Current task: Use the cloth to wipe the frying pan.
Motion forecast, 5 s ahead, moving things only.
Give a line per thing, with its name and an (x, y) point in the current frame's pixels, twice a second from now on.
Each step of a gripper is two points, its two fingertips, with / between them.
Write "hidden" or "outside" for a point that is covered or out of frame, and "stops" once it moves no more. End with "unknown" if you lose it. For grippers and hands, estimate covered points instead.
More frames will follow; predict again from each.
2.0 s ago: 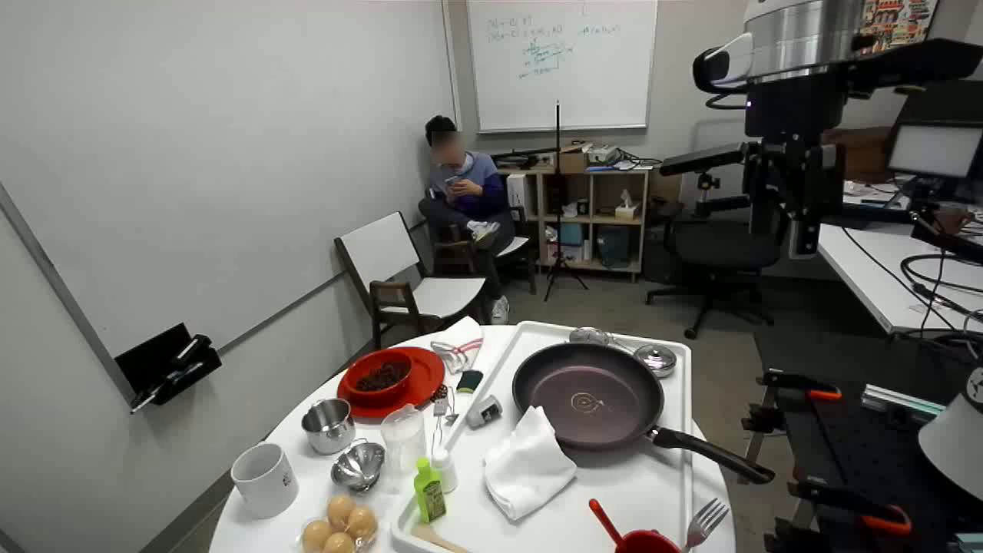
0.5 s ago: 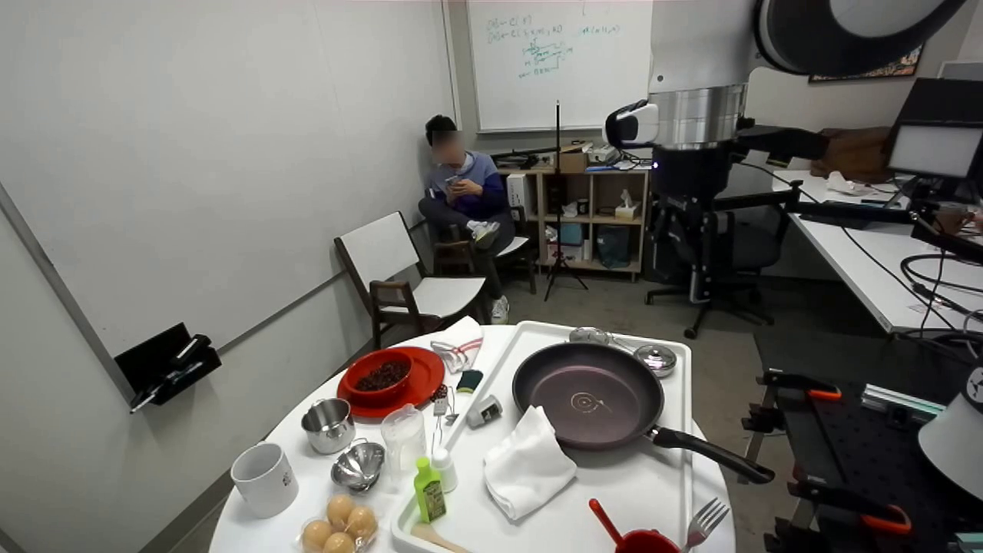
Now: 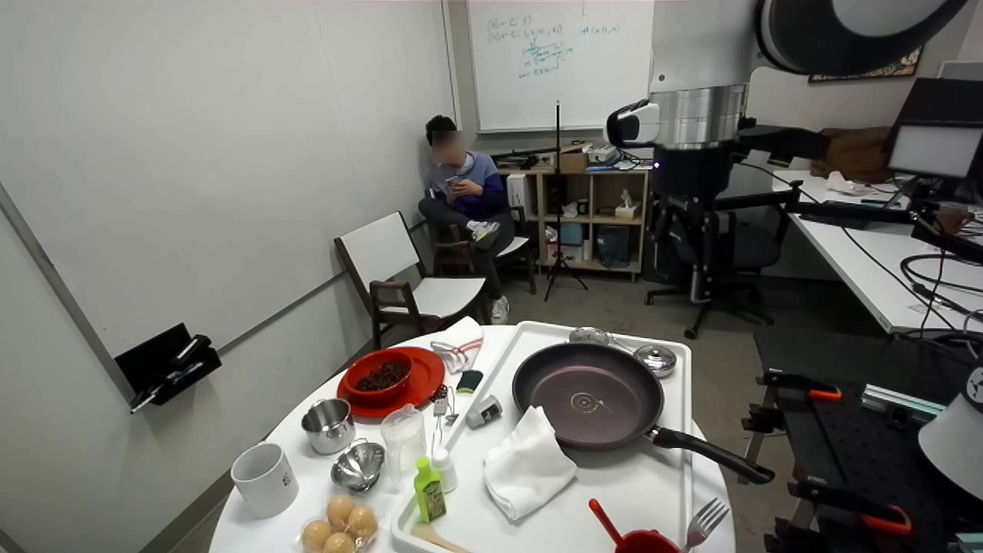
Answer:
gripper: (660, 268)/(694, 298) (626, 267)/(663, 298) (578, 279)/(622, 309) (554, 297)/(591, 327) (550, 305)/(585, 333) (552, 310)/(588, 339) (548, 331)/(582, 360) (546, 353)/(579, 383) (532, 359)/(561, 391) (531, 359)/(560, 392) (522, 376)/(554, 410)

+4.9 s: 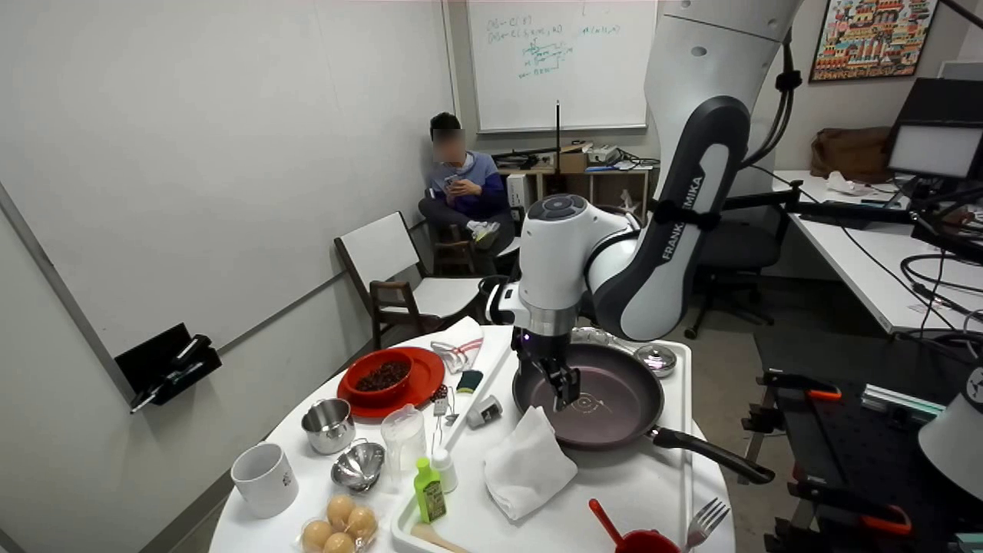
white cloth: (528, 467) (528, 467) (528, 467) (528, 467) (528, 468) (528, 472) (515, 481) (501, 449) (516, 392) (542, 359) (562, 365)
gripper: (524, 373)/(555, 406) (516, 397)/(549, 432) (505, 416)/(535, 452) (502, 425)/(530, 461) (509, 433)/(536, 465) (519, 451)/(528, 463) (514, 462)/(519, 468) (492, 431)/(496, 438) (513, 376)/(517, 382) (544, 336)/(546, 341) (563, 354)/(564, 360)

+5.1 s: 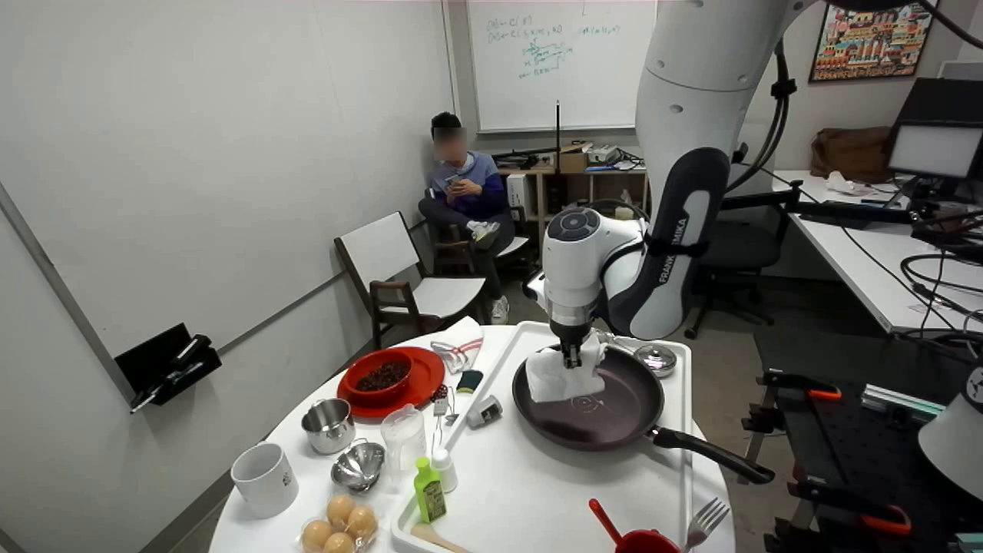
white cloth: (565, 370) (570, 367) (568, 372) (555, 378) (559, 383) (569, 393) (574, 407) (583, 411) (595, 403) (607, 396) (608, 397)
gripper: (566, 359)/(567, 365) (572, 358)/(572, 364) (570, 361)/(570, 367) (552, 366)/(553, 373) (562, 366)/(563, 372) (568, 389)/(570, 395) (572, 404)/(574, 409) (578, 407)/(581, 413) (593, 398)/(597, 403) (603, 381)/(607, 386) (602, 379)/(606, 384)

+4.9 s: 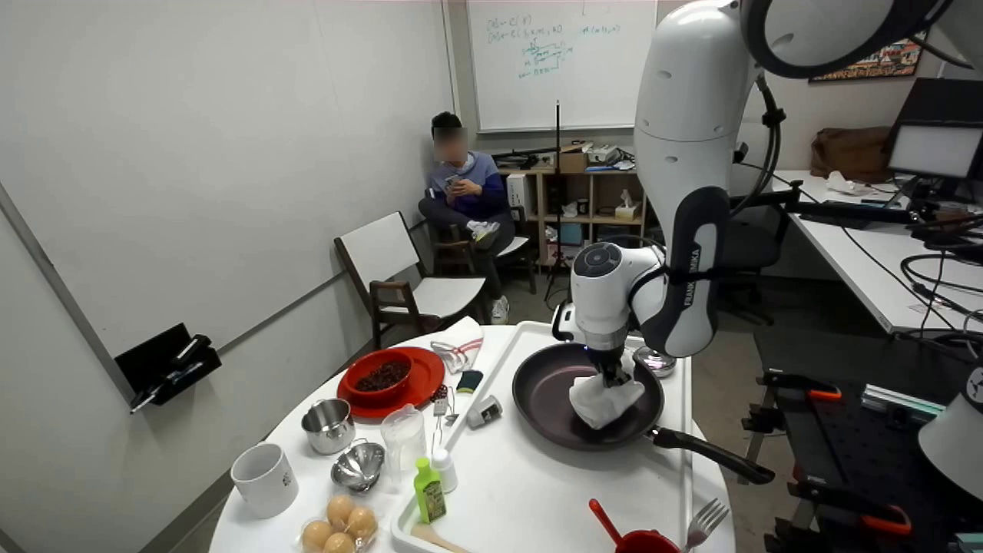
white cloth: (607, 396) (615, 400) (621, 389) (613, 375) (604, 367) (594, 366) (582, 367) (573, 370) (567, 378) (566, 389) (567, 399)
gripper: (602, 379)/(606, 384) (609, 386)/(613, 390) (616, 376)/(620, 380) (609, 361)/(613, 365) (603, 355)/(606, 360) (594, 355)/(596, 360) (582, 356)/(583, 361) (570, 359)/(572, 364) (567, 368)/(568, 374) (558, 377)/(560, 382) (558, 389)/(560, 394)

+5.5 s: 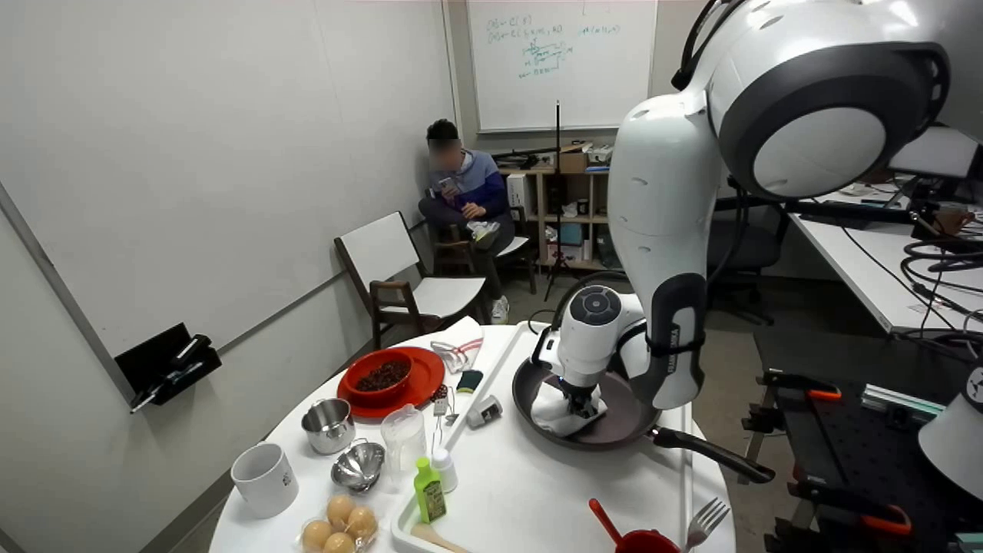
white cloth: (568, 409) (592, 406) (616, 404) (612, 393) (605, 379) (597, 367) (586, 366) (573, 370) (562, 379) (559, 390) (560, 401)
gripper: (566, 404)/(569, 409) (592, 410)/(597, 415) (612, 391)/(617, 396) (614, 370)/(618, 375) (601, 356)/(604, 361) (595, 355)/(598, 361) (586, 354)/(588, 359) (572, 358)/(573, 363) (559, 367)/(561, 373) (555, 379)/(557, 384) (557, 391)/(559, 397)

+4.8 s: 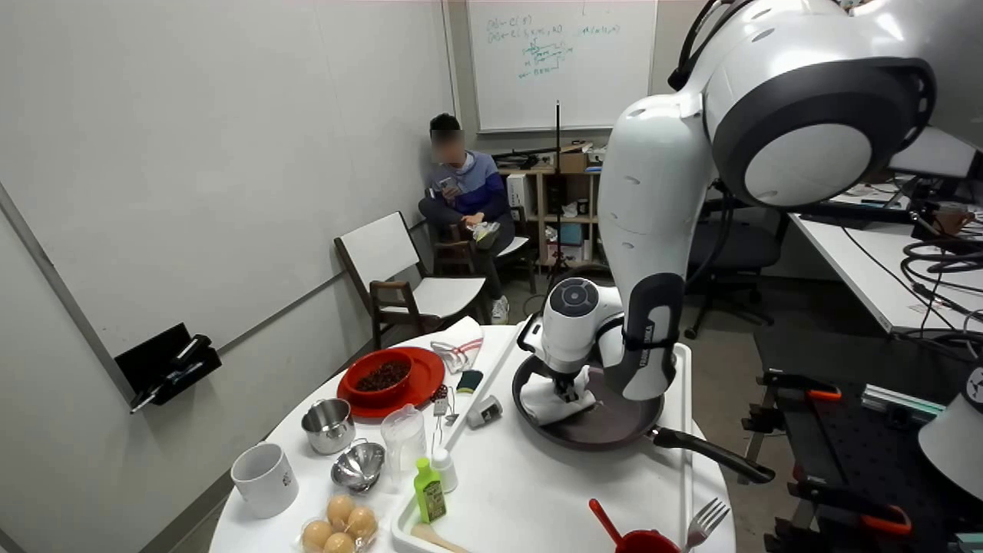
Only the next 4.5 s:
white cloth: (558, 396) (566, 408) (582, 416) (595, 413) (605, 402) (613, 387) (605, 371) (592, 364) (574, 366) (565, 367)
gripper: (555, 386)/(557, 391) (564, 399)/(567, 405) (579, 408)/(583, 414) (588, 400)/(593, 405) (604, 388)/(609, 393) (607, 373)/(612, 378) (601, 355)/(604, 360) (594, 352)/(597, 358) (575, 353)/(576, 359) (564, 356)/(565, 361)

